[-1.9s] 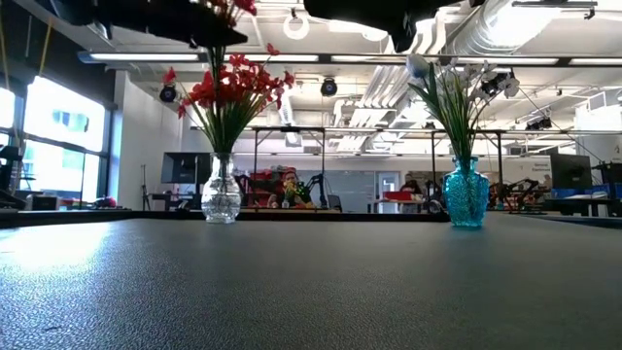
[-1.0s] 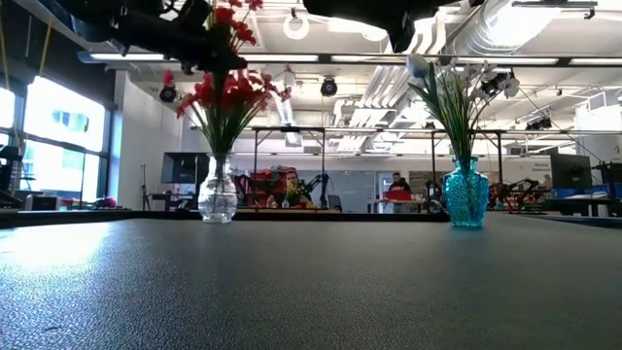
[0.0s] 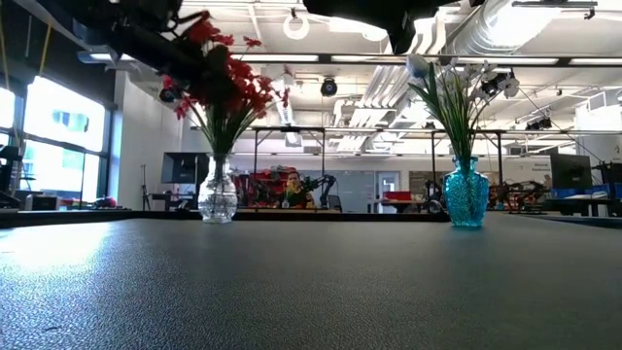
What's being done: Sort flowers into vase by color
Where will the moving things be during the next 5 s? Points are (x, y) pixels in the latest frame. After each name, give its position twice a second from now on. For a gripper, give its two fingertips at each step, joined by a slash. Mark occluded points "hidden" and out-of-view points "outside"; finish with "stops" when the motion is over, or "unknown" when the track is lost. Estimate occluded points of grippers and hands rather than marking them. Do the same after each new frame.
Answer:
left gripper: (238, 97)/(232, 93) (236, 87)/(219, 87) (233, 87)/(210, 88) (230, 87)/(207, 87) (221, 60)/(201, 61) (210, 26)/(196, 25) (191, 33)/(190, 12) outside outside outside (89, 156)/(86, 150)
right gripper: (303, 2)/(308, 12) (303, 2)/(308, 12) (303, 2)/(308, 12) (303, 2)/(308, 12) (305, 4)/(309, 14) (308, 9)/(313, 21) (307, 22)/(312, 35) (305, 35)/(309, 46) (311, 30)/(316, 41) (327, 16)/(332, 27) (343, 2)/(348, 14)

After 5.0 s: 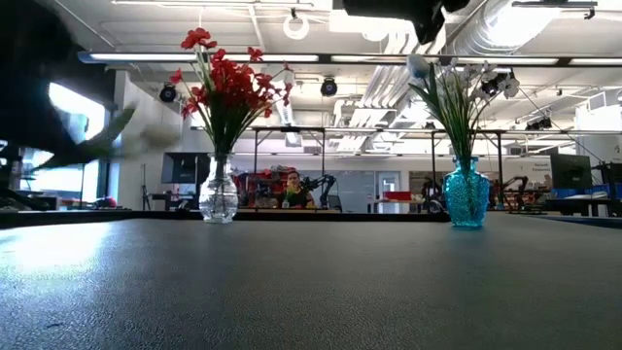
white tulip: (95, 149) (175, 60) (215, 59) (265, 62) (350, 56) (434, 49) (462, 54) (451, 66) (450, 86) (448, 105) (445, 109)
left gripper: (89, 156)/(86, 150) (208, 37)/(197, 32) (232, 0)/(199, 9) (221, 6)/(211, 25) (235, 36)/(228, 46) (249, 67)/(244, 67) (255, 79)/(251, 75) stops
right gripper: (343, 2)/(348, 14) (301, 9)/(310, 35) (343, 4)/(364, 29) (363, 0)/(371, 21) (402, 0)/(411, 12) (441, 0)/(451, 3) (451, 8)/(460, 11) (442, 22)/(448, 29) (440, 50)/(445, 57) (438, 78)/(443, 84) (433, 82)/(448, 89)

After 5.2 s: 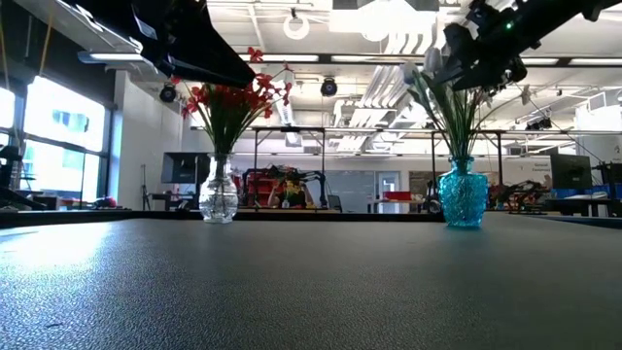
left gripper: (256, 78)/(252, 74) (249, 70)/(250, 59) (242, 62)/(248, 46) (239, 59)/(247, 43) (228, 62)/(234, 46) (209, 59)/(211, 43) (173, 55)/(170, 43) (159, 66)/(157, 60) (157, 81)/(155, 76) stops
right gripper: (431, 81)/(451, 88) (437, 44)/(449, 64) (462, 10)/(472, 24) (492, 0)/(505, 4) (515, 0)/(526, 2) (539, 0)/(551, 0) (543, 0)/(556, 0) (542, 0)/(555, 0) (548, 0)/(560, 0) (526, 12)/(531, 17) (515, 32)/(518, 39)

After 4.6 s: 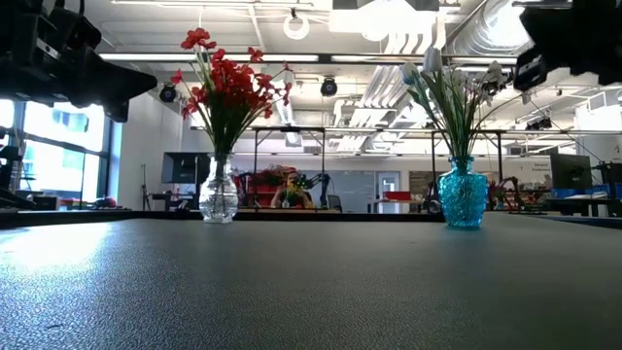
right gripper: (520, 15)/(524, 21) (513, 36)/(517, 43) (506, 58)/(510, 65) (503, 71)/(506, 77) stops

